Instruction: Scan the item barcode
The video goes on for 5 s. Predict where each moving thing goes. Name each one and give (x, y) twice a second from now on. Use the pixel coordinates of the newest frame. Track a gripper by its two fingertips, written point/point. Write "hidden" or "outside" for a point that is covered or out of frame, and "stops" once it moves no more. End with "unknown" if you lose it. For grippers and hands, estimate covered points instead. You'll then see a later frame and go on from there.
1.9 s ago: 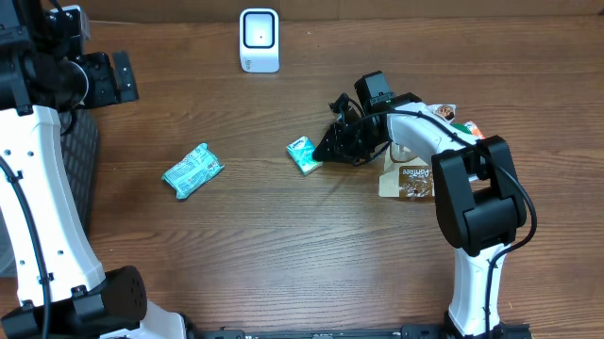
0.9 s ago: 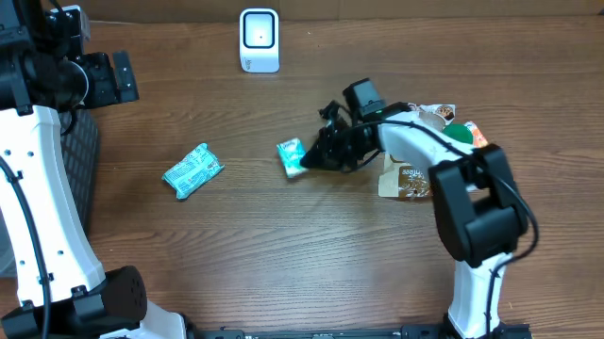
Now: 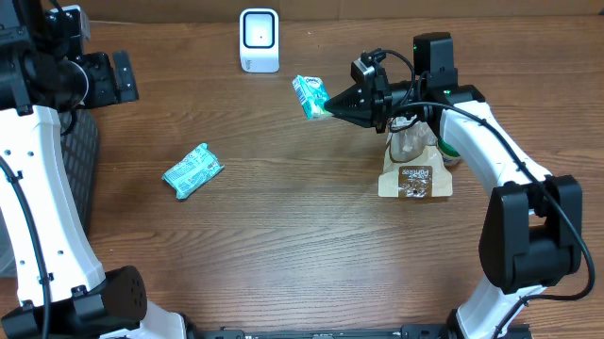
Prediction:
small teal tissue pack: (312, 97) (312, 95) (310, 88) (302, 91) (299, 121) (291, 11) (269, 16) (262, 19) hidden (271, 31) (353, 86)
robot's right gripper: (327, 111)/(327, 111) (327, 109)/(327, 109) (326, 104)/(326, 104) (312, 96)/(312, 96) (311, 127)/(311, 127) (304, 13)/(304, 13) (277, 22)/(277, 22) (277, 31)/(277, 31) (273, 43)/(273, 43) (298, 46)/(298, 46) (383, 97)/(384, 97)

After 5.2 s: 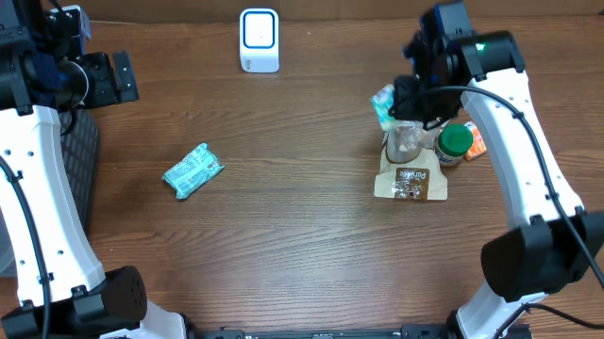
small teal tissue pack: (386, 107) (397, 146) (372, 150) hidden (372, 150) stops
large teal wipes packet: (192, 170) (192, 170) (192, 170) (192, 170) (192, 170) (192, 170) (216, 177) (234, 176) (249, 172) (261, 169) (277, 173)
robot's right gripper: (402, 118)/(402, 118) (404, 140)/(426, 144) (366, 119)/(387, 121) (231, 130)/(250, 124) (212, 151)/(230, 149) (208, 169)/(217, 167) (228, 172)/(228, 172) (274, 158)/(291, 148) (289, 134)/(311, 127) (221, 155)/(244, 151) (252, 191)/(274, 188)

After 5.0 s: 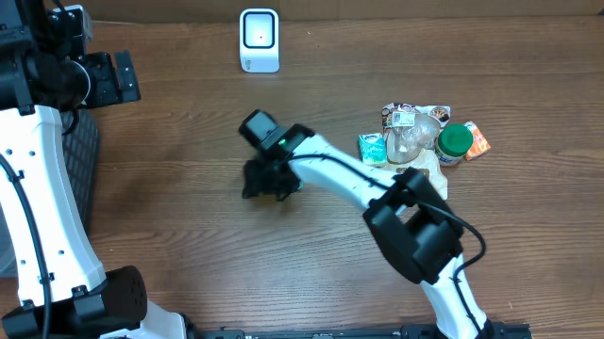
robot's right gripper: (252, 191)/(274, 188) (291, 152)/(319, 150) (327, 138)/(341, 139) (298, 144)/(308, 144) (279, 151)/(287, 152) (285, 156)/(290, 156) (287, 160)/(292, 159) (281, 158)/(287, 158) (277, 159)/(283, 158) (273, 157)/(285, 157) (261, 161)/(284, 155)

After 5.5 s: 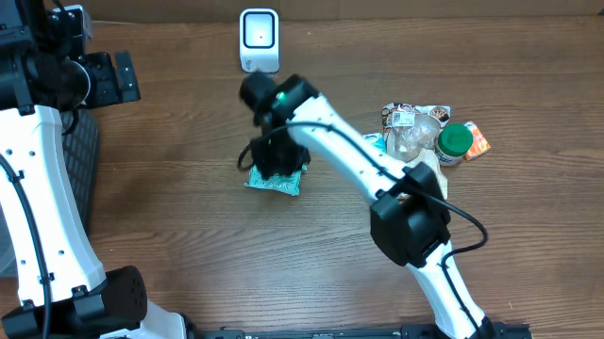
large teal wipes packet: (276, 175) (275, 175) (275, 173) (276, 172) (276, 172) (275, 173) (274, 174) (273, 175) (277, 164) (283, 150) (300, 126)
robot's right gripper: (266, 180)/(278, 178) (274, 204)/(284, 202) (282, 196)/(293, 193) (313, 121)/(339, 117) (298, 150)/(319, 147) (295, 154)/(315, 151) (294, 159)/(312, 158) (279, 169)/(294, 168) (276, 175)/(286, 176) (281, 179)/(282, 179) (316, 130)/(316, 130)

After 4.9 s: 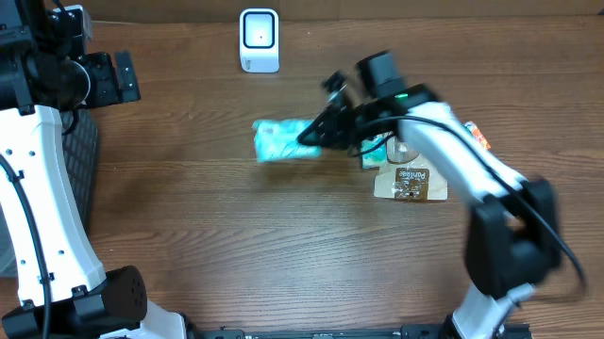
large teal wipes packet: (287, 139) (337, 113) (327, 123) (294, 11) hidden (264, 20) (275, 21) (322, 39) (370, 57) (399, 92) (399, 137)
robot's right gripper: (302, 142)/(302, 142) (355, 120)/(355, 120) (343, 127)/(343, 127) (318, 21)/(318, 21) outside (271, 15)/(271, 15) (271, 14)/(271, 14) outside (376, 37)/(376, 37) (417, 106)/(417, 106) (420, 145)/(421, 145)

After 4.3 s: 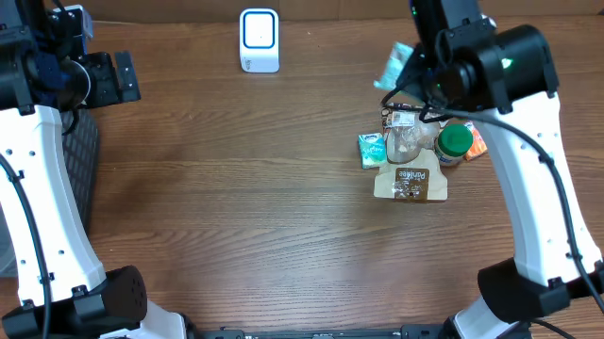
small teal tissue pack: (372, 150) (372, 150) (361, 149) (347, 150) stops
large teal wipes packet: (398, 68) (400, 128) (398, 150) (380, 144) (373, 143) stops
robot's right gripper: (424, 89)/(424, 89) (417, 132)/(417, 132) (417, 144)/(427, 152) (418, 136)/(438, 146) (421, 155)/(477, 167) (431, 162)/(489, 173) (449, 135)/(506, 143) (441, 165)/(491, 165) (432, 185)/(479, 183) (425, 190)/(471, 188) (425, 190)/(470, 188)

